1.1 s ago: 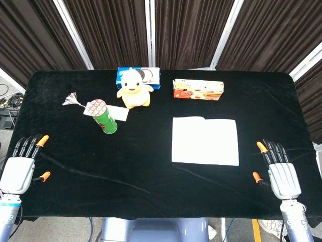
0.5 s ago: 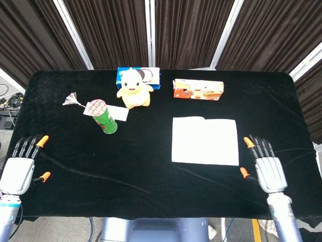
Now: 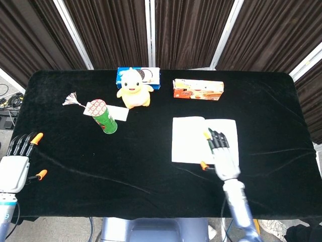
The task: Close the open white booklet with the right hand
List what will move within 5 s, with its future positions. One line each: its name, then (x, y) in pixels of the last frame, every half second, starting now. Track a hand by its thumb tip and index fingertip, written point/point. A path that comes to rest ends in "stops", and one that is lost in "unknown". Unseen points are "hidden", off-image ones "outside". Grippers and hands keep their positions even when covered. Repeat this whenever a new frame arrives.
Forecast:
white booklet: (205, 141) (205, 141) (205, 141) (205, 141) (206, 140) (207, 139) (208, 138) (212, 133) (218, 131) (227, 131) (232, 135)
left robot hand: (46, 171)/(42, 134) (43, 169)/(36, 131) (40, 168)/(32, 130) (38, 168)/(30, 130) (35, 167)/(25, 129) (36, 167)/(27, 129) (37, 167)/(27, 129) (38, 168)/(30, 130) (42, 169)/(34, 131) (47, 170)/(42, 132) (52, 169)/(48, 132)
right robot hand: (202, 162)/(205, 133) (189, 163)/(191, 134) (187, 163)/(189, 137) (184, 165)/(187, 139) (183, 164)/(186, 138) (185, 160)/(189, 135) (186, 159)/(191, 134) (194, 151)/(201, 130) (208, 146)/(219, 126) (232, 146)/(247, 125) (245, 150)/(263, 129)

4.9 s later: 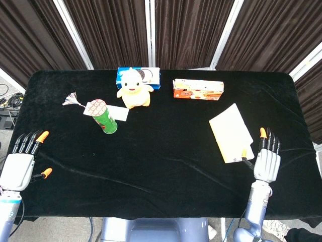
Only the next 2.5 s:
white booklet: (231, 135) (232, 136) (236, 139) (236, 141) stops
left robot hand: (51, 169)/(48, 132) (54, 169)/(51, 132) (55, 170)/(53, 132) (55, 169)/(52, 132) (54, 170)/(52, 132) (54, 171)/(54, 135)
right robot hand: (245, 149)/(262, 129) (247, 153)/(267, 130) (254, 155)/(276, 133) (255, 158)/(275, 136) (254, 160)/(271, 134) (263, 166)/(275, 137)

